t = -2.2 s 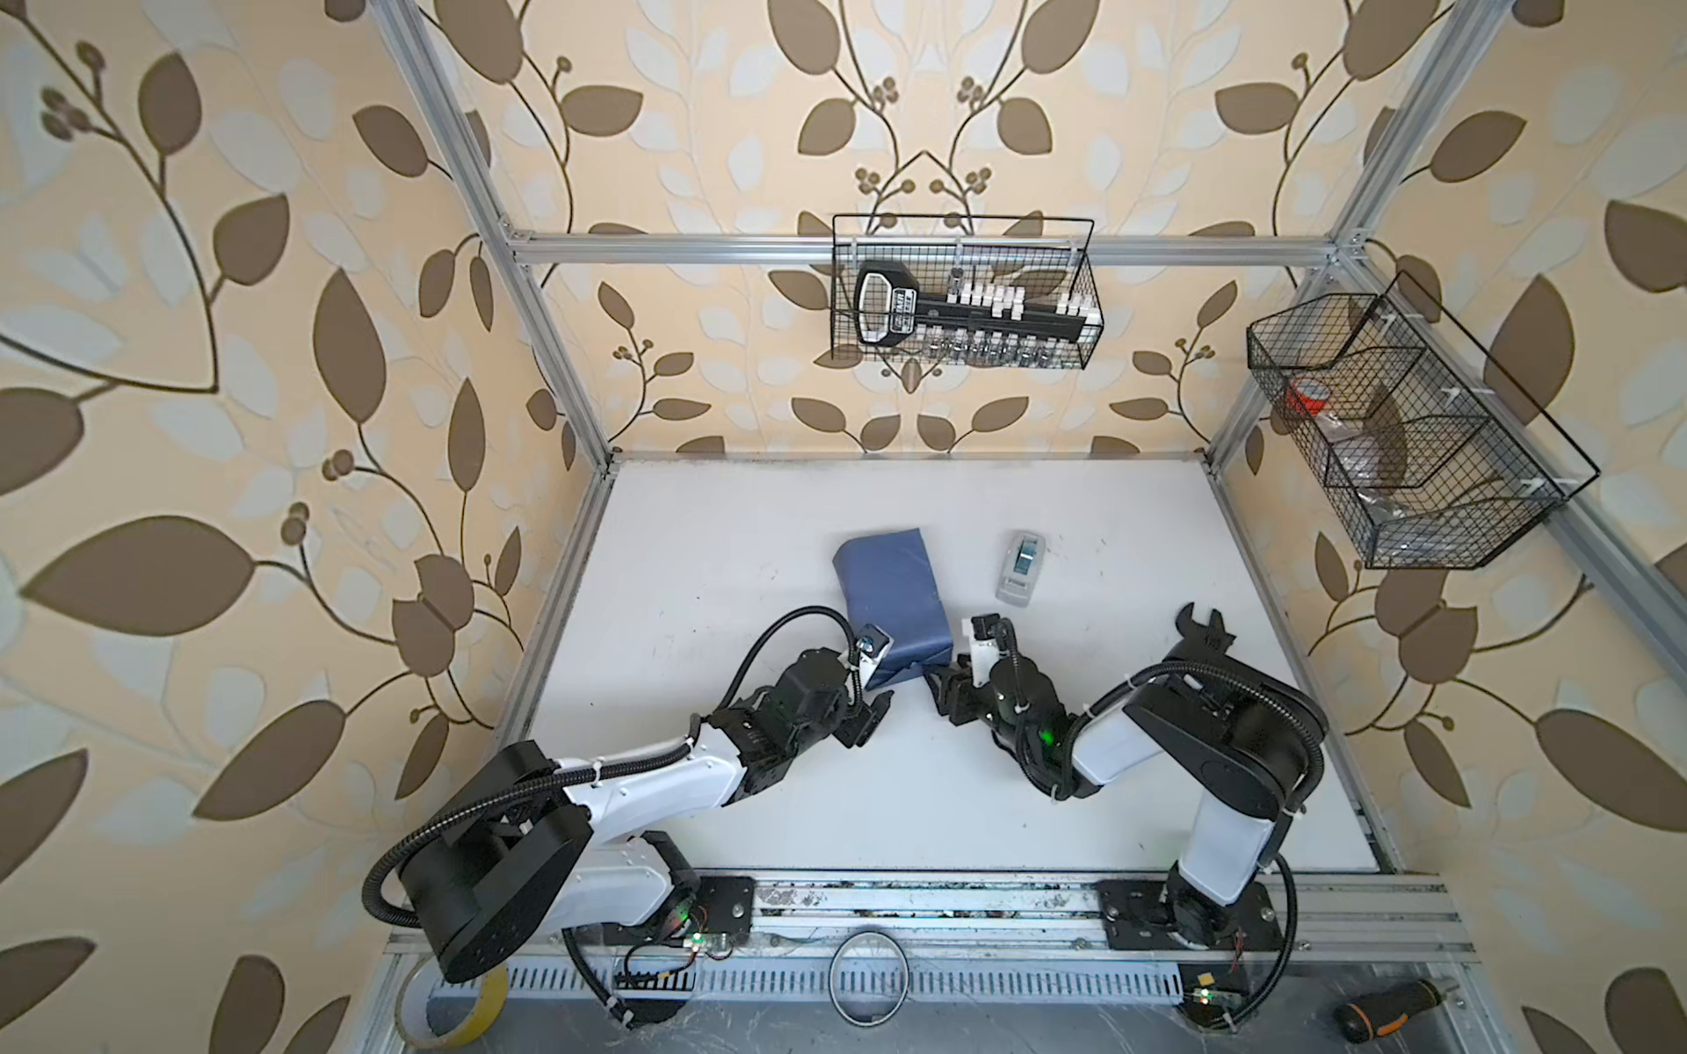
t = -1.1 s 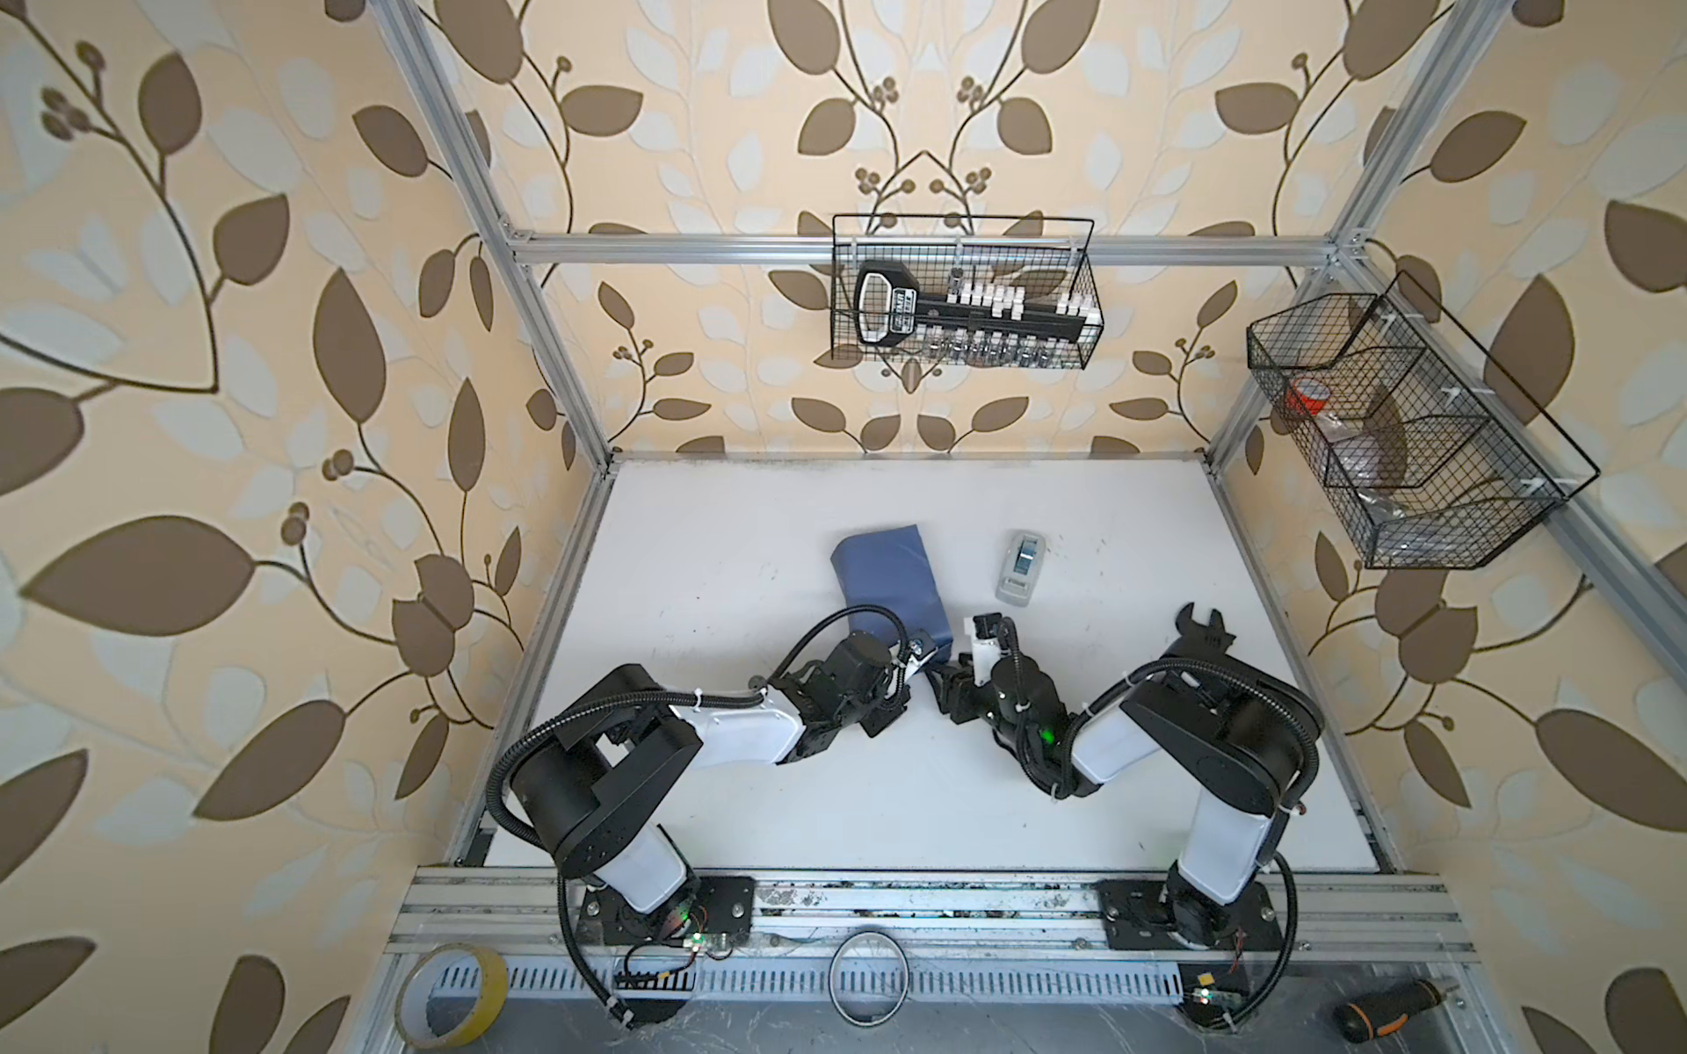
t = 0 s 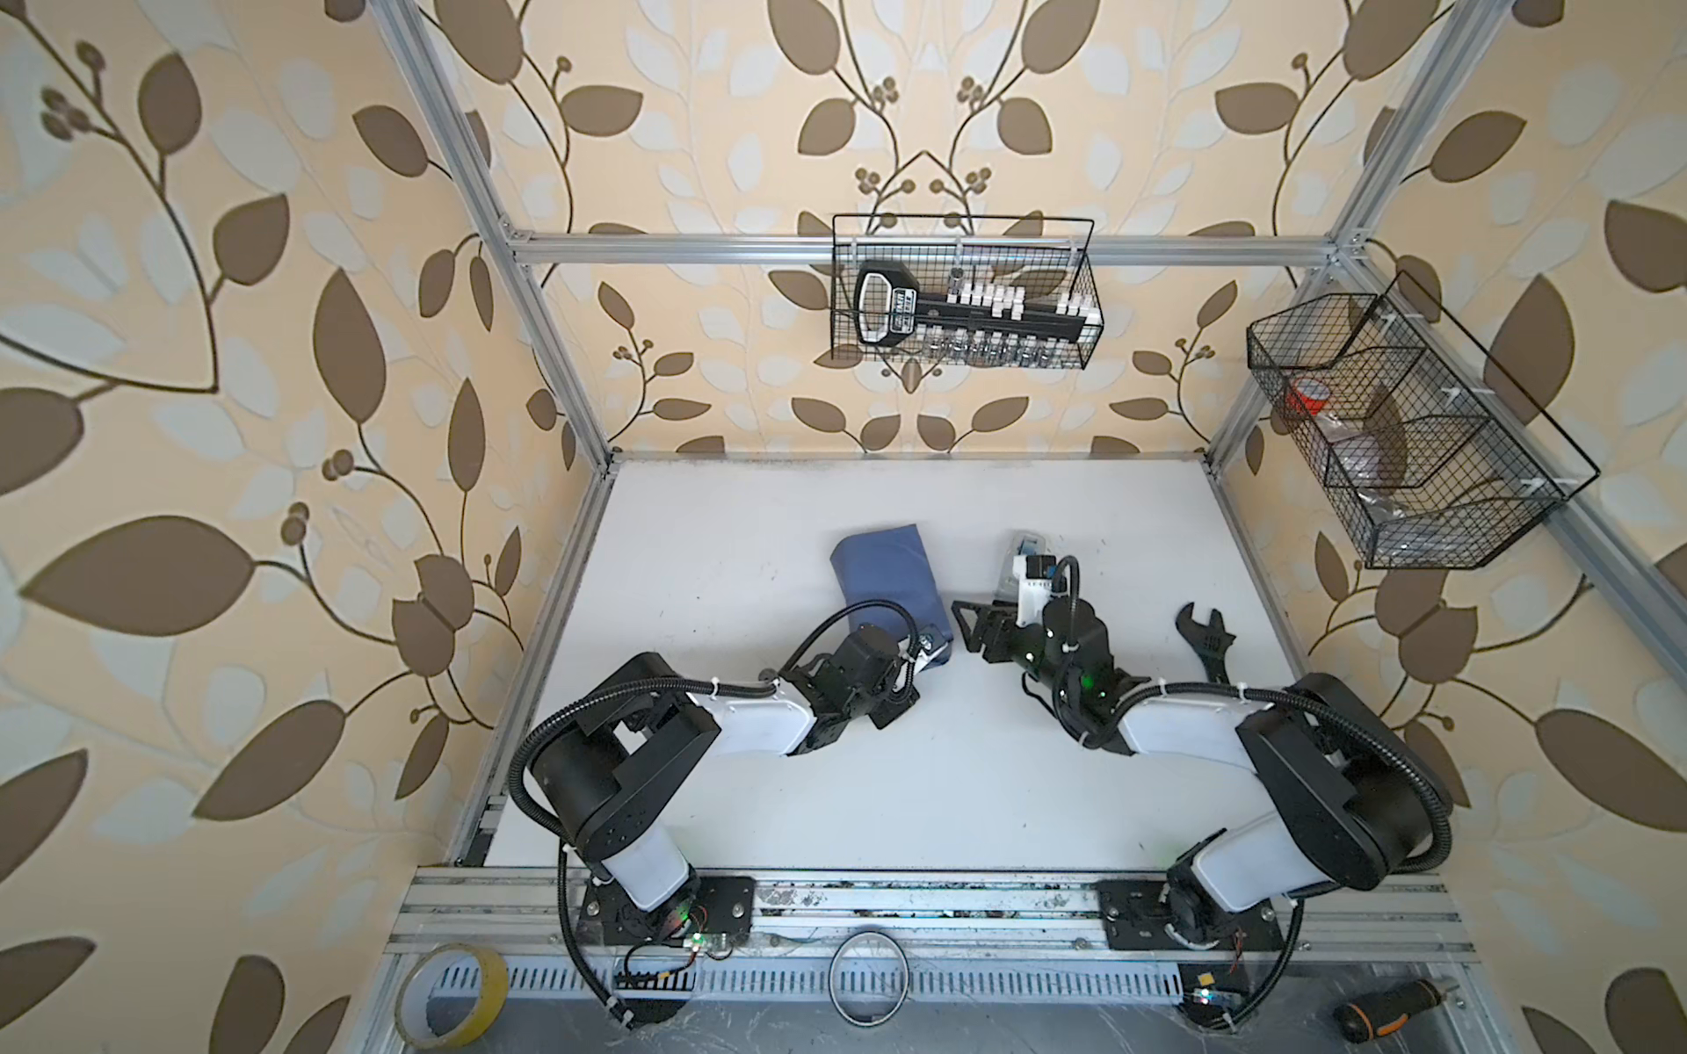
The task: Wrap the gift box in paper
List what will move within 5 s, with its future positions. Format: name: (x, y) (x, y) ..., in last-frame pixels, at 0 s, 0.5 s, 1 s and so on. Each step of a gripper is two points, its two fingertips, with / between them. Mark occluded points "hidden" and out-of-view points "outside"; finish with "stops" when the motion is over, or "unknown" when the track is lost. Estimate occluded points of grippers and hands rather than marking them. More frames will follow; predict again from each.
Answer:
right gripper: (952, 606)/(959, 603) (925, 603)/(936, 597) (913, 603)/(926, 595) (919, 608)/(933, 600) (927, 616)/(940, 608) (936, 624)/(949, 617) (937, 624)/(950, 617) (938, 624)/(952, 617) (953, 654)/(968, 643) (956, 675)/(976, 662) (944, 683)/(973, 669)

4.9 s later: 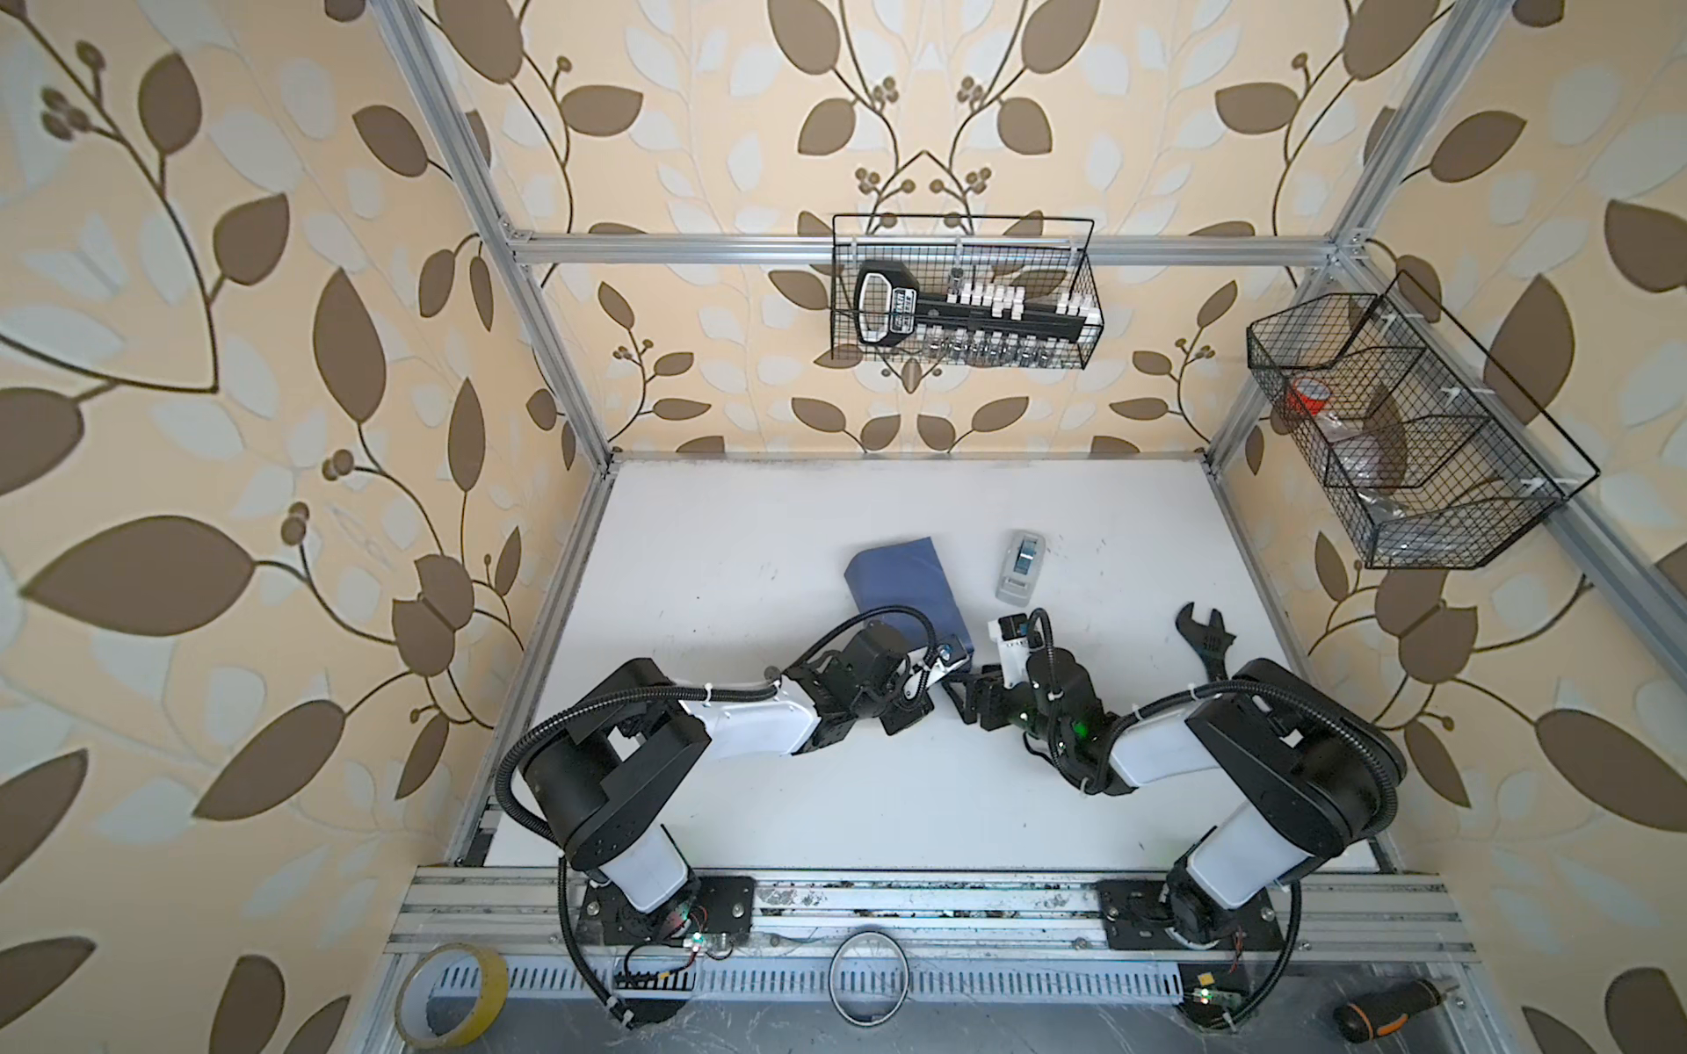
left gripper: (936, 664)/(946, 675) (936, 664)/(946, 675) (933, 664)/(944, 675) (933, 664)/(944, 675) (933, 664)/(944, 675) (932, 666)/(942, 676) (929, 667)/(939, 677) (915, 675)/(926, 685) (893, 688)/(906, 698) stops

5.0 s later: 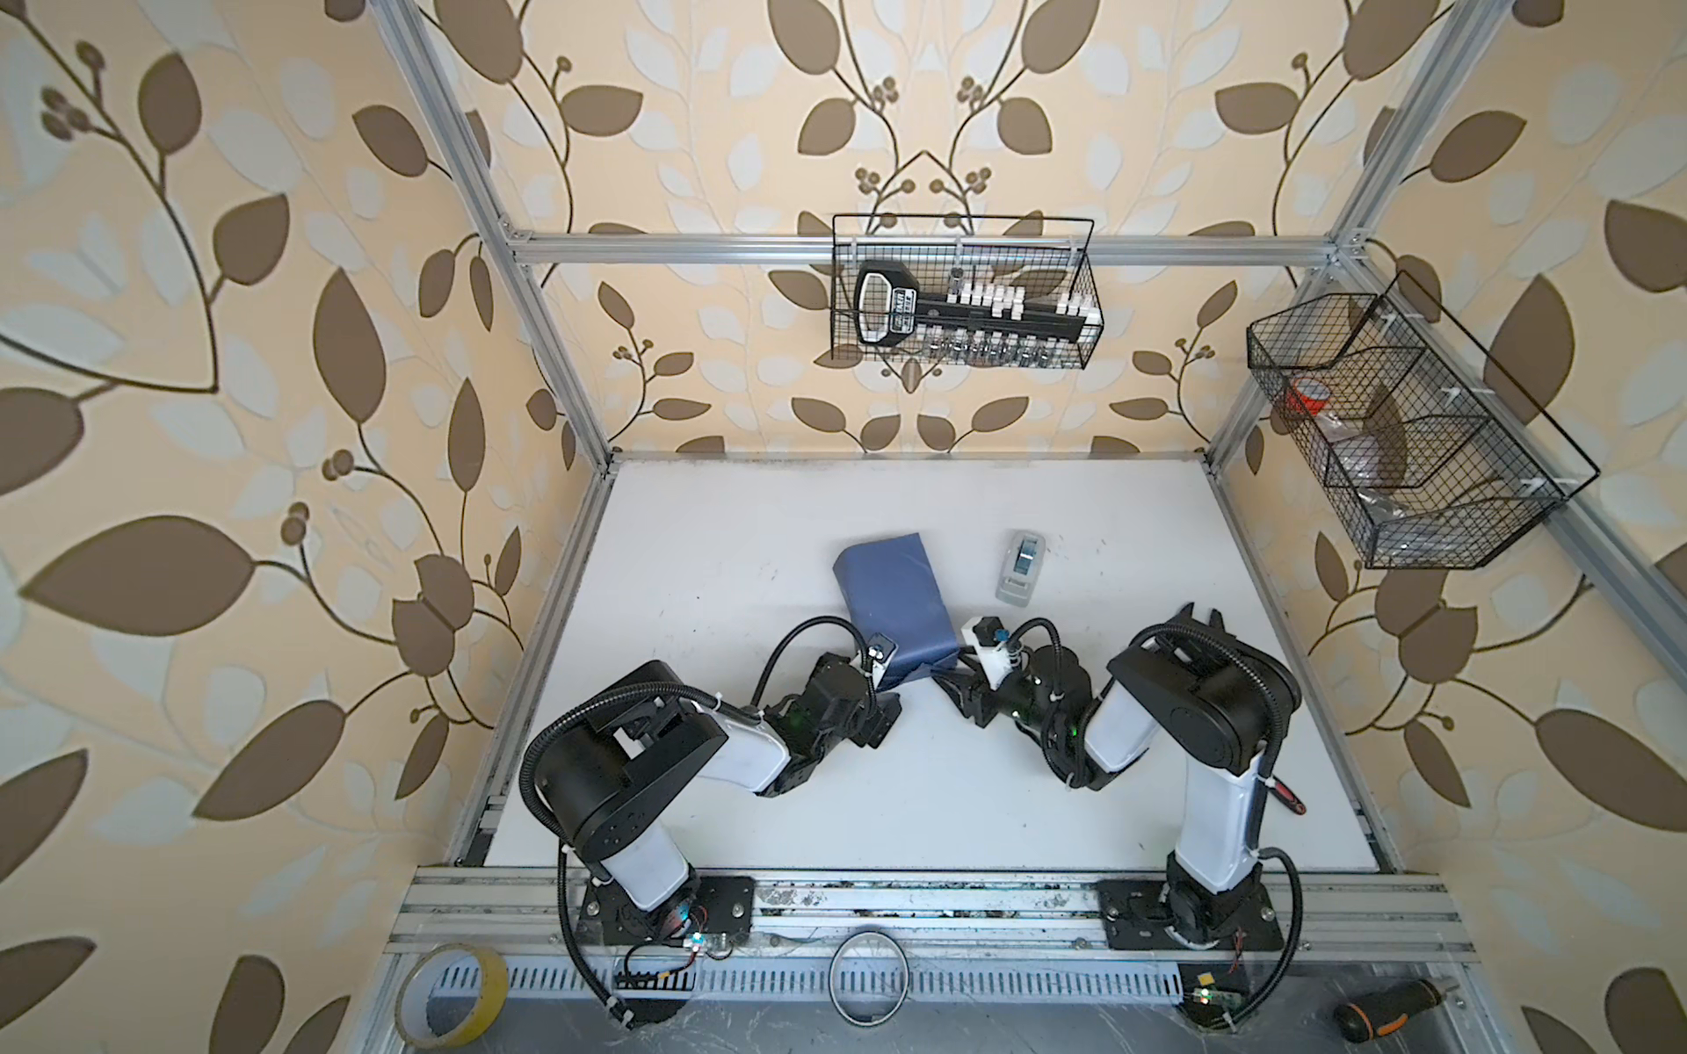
right gripper: (931, 675)/(959, 653) (931, 671)/(960, 653) (932, 670)/(963, 653) (939, 675)/(969, 652) (964, 657)/(999, 638) (988, 627)/(1020, 618) (992, 624)/(1019, 619) (982, 630)/(1005, 624) (965, 623)/(986, 617) (948, 616)/(968, 610) (938, 611)/(957, 606)

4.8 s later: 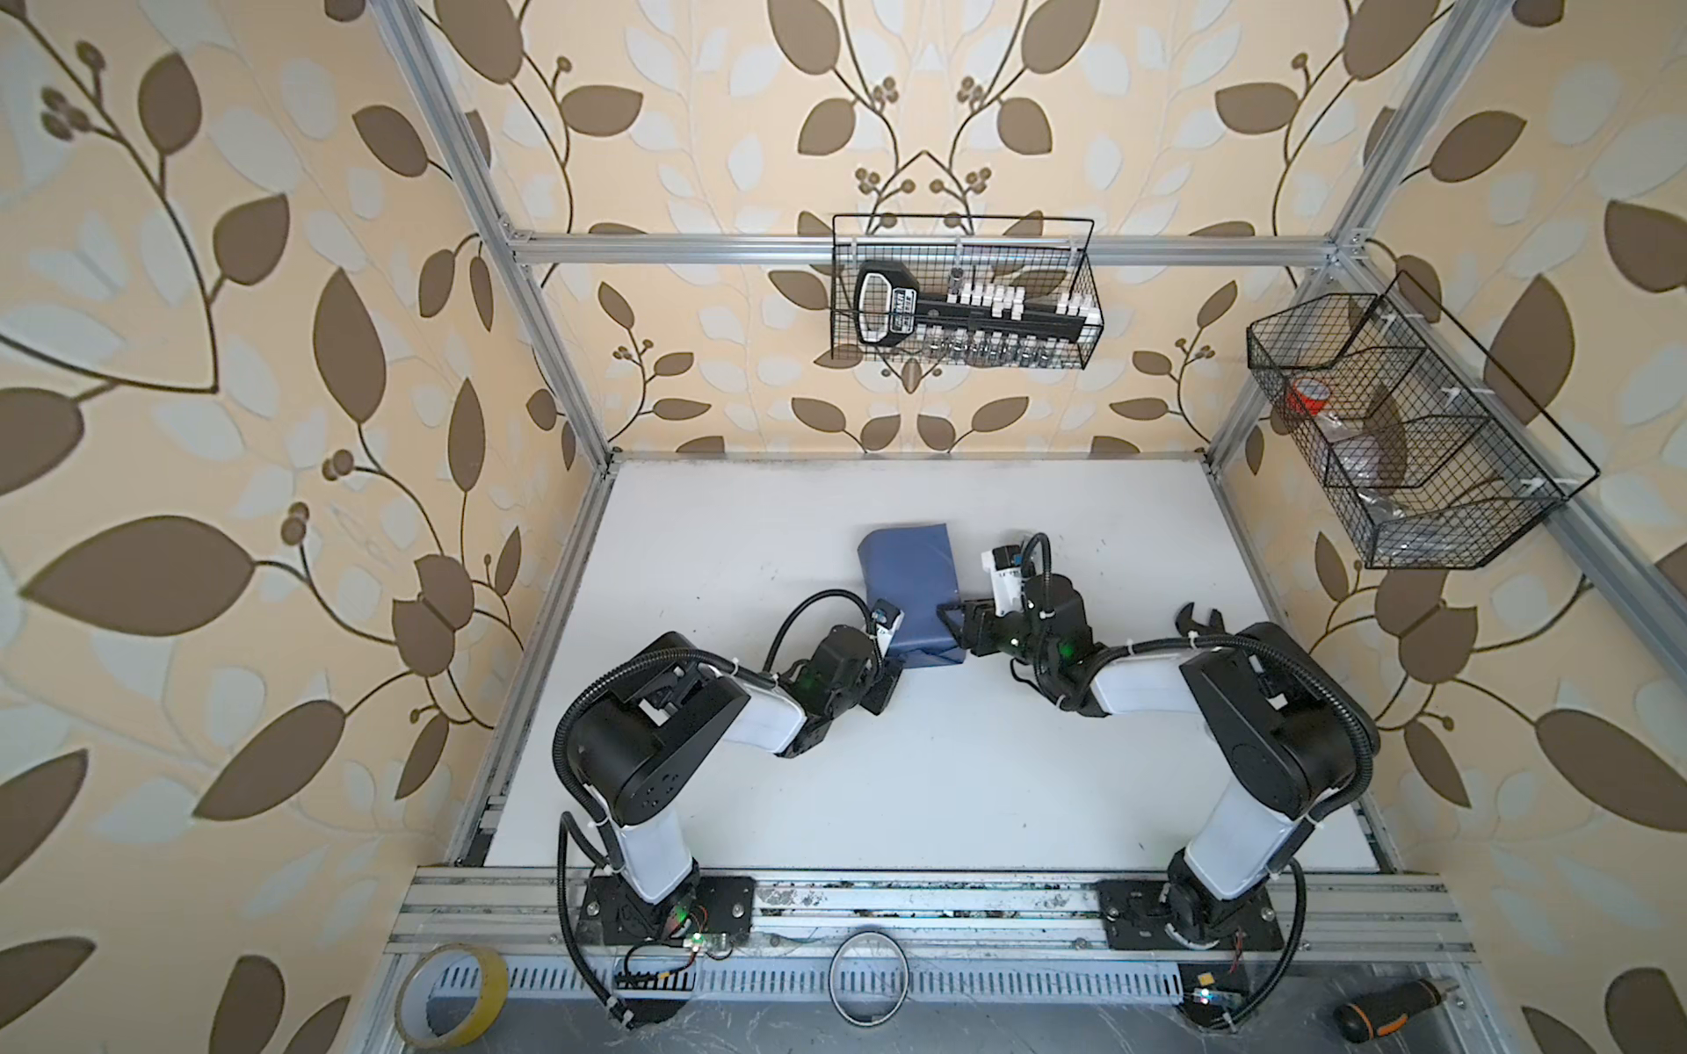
right gripper: (938, 611)/(957, 606) (940, 610)/(958, 605) (956, 599)/(974, 594) (999, 571)/(1012, 567) (1012, 570)/(1023, 556) (1010, 577)/(1023, 559) (1012, 577)/(1023, 559) (1017, 564)/(1028, 548) (1012, 574)/(1023, 556) stops

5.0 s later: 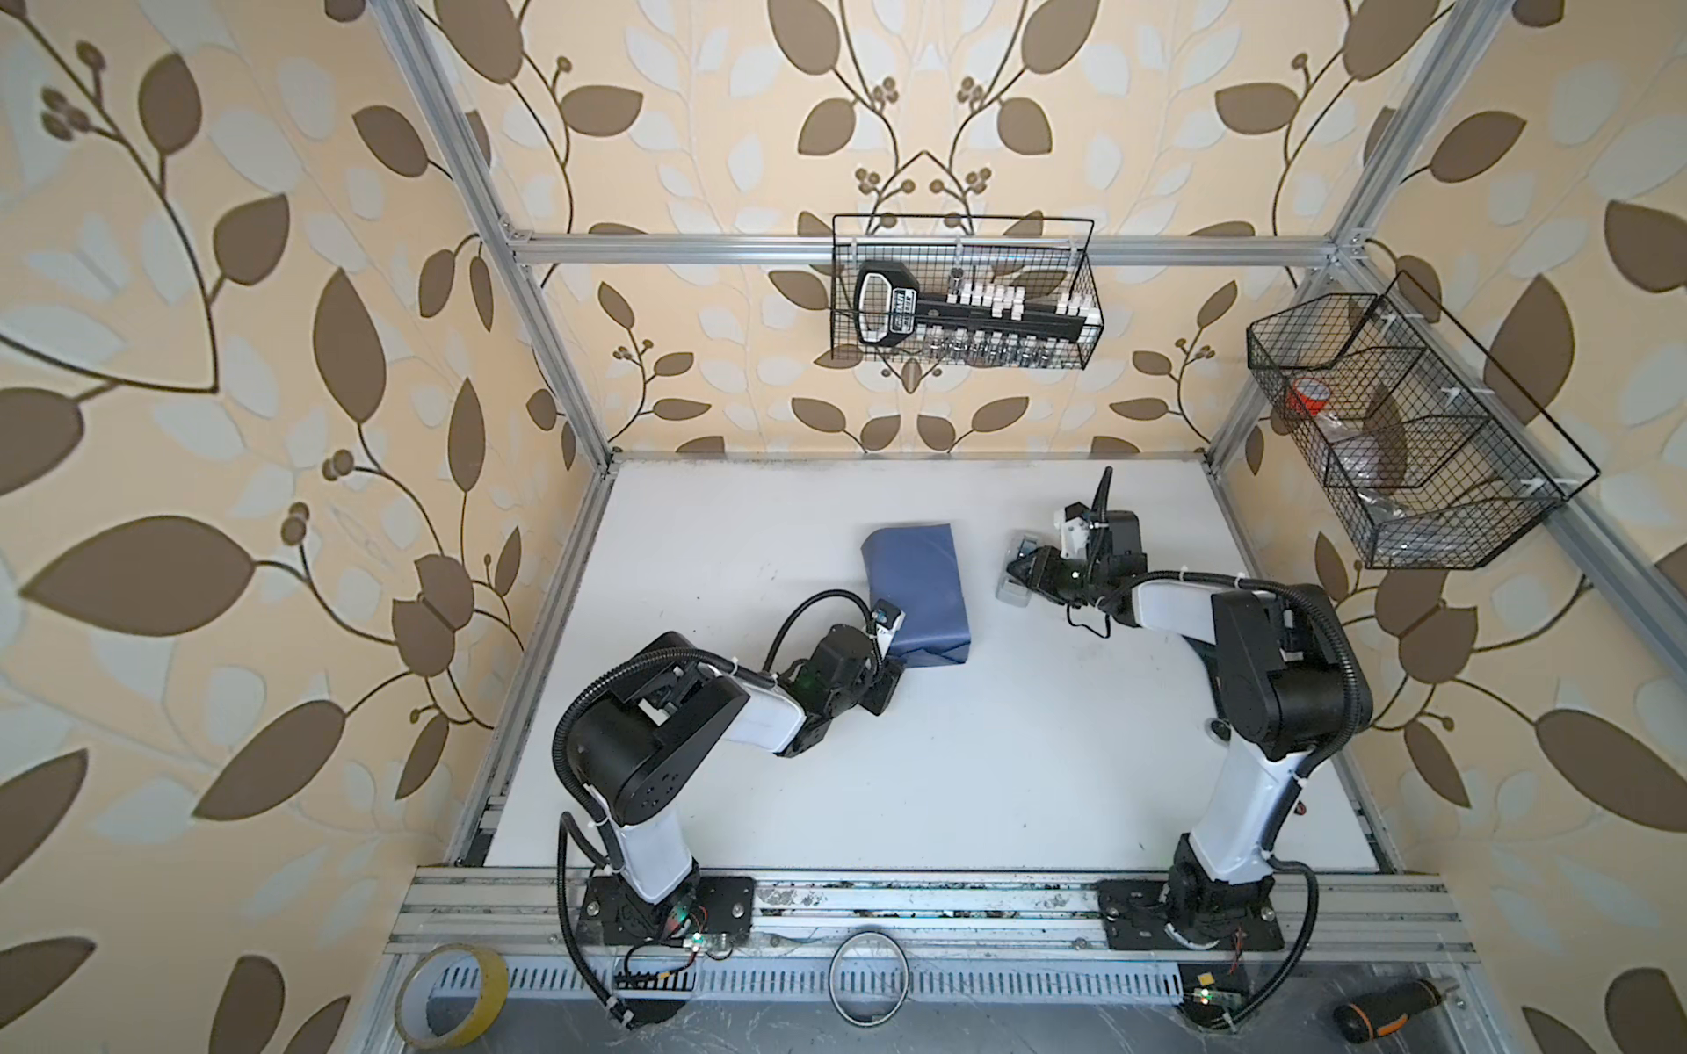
right gripper: (1004, 569)/(1017, 553) (1007, 569)/(1020, 554) (1010, 569)/(1020, 557) (1010, 567)/(1017, 559) (1014, 567)/(1017, 561) (1017, 571)/(1020, 565) (1017, 572)/(1020, 567) (1017, 569)/(1020, 563) (1014, 573)/(1017, 568) (1008, 593)/(1011, 588) (1011, 604)/(1013, 599)

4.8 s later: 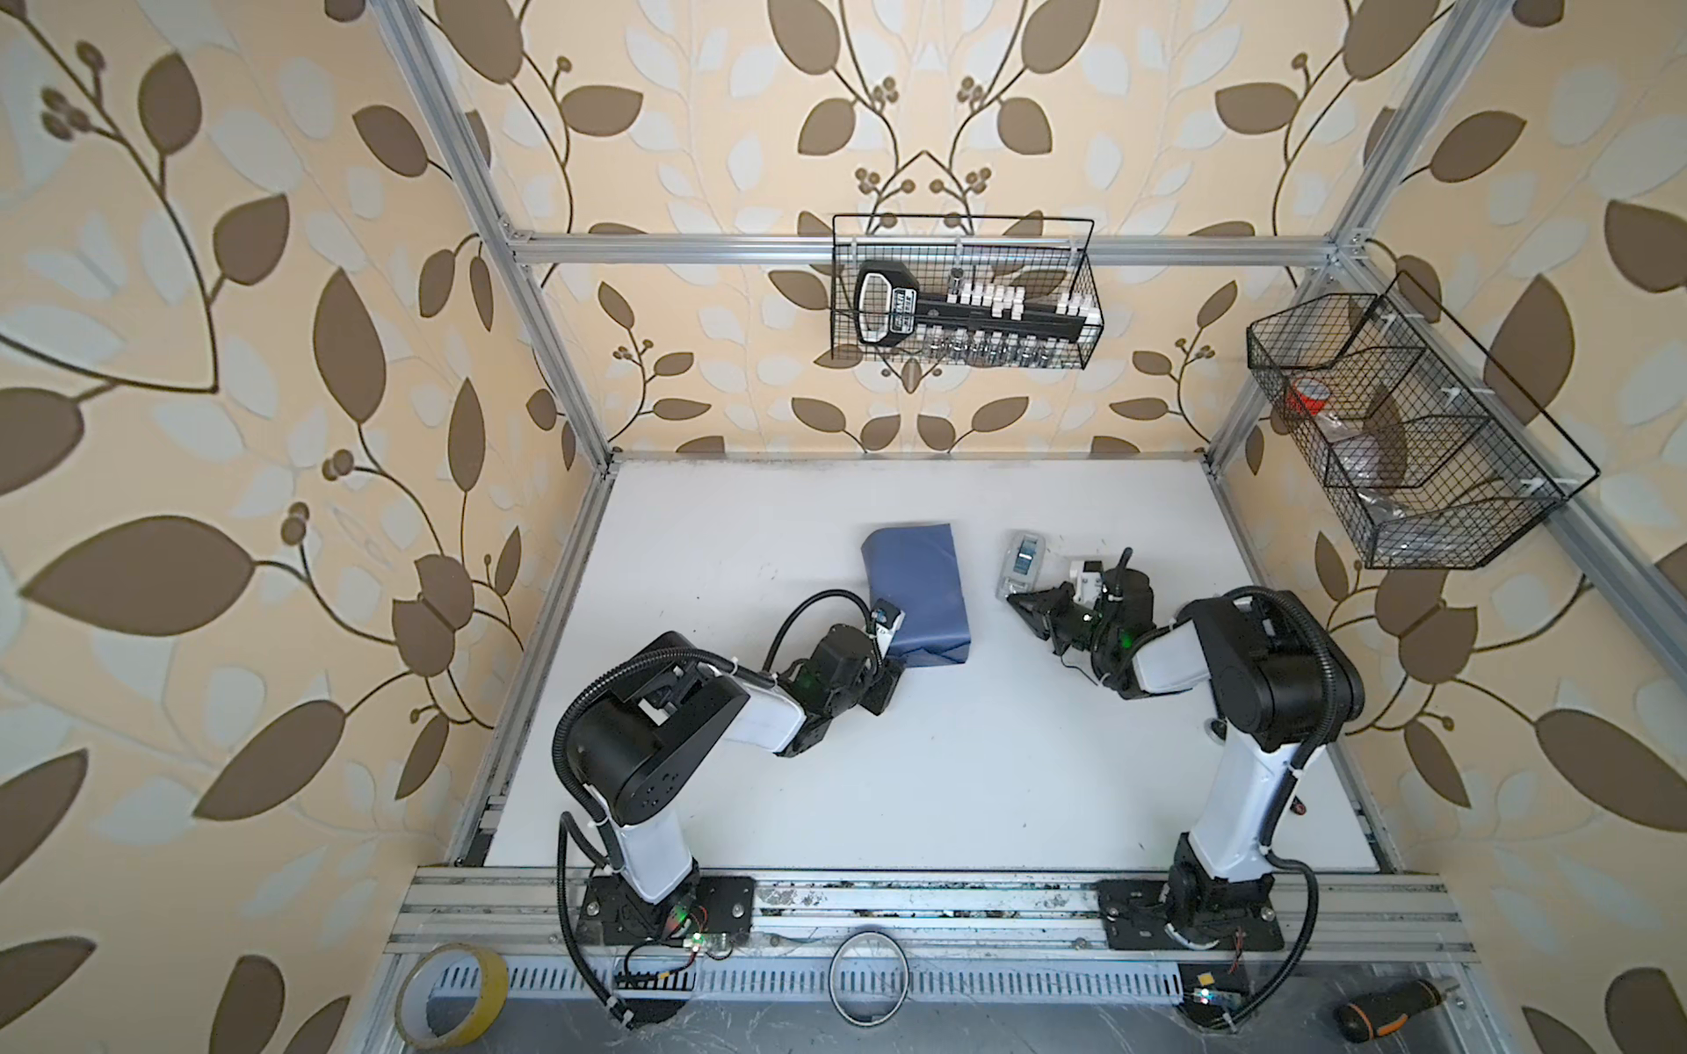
piece of clear tape: (1007, 603) (1015, 613) (1023, 622) (972, 658) (935, 681) (923, 674) (919, 659) stops
right gripper: (1007, 601)/(1010, 596) (1016, 609)/(1019, 603) (1025, 617)/(1028, 611) (973, 654)/(975, 649) (935, 678)/(937, 673) (923, 672)/(926, 667) (918, 659)/(920, 654) stops

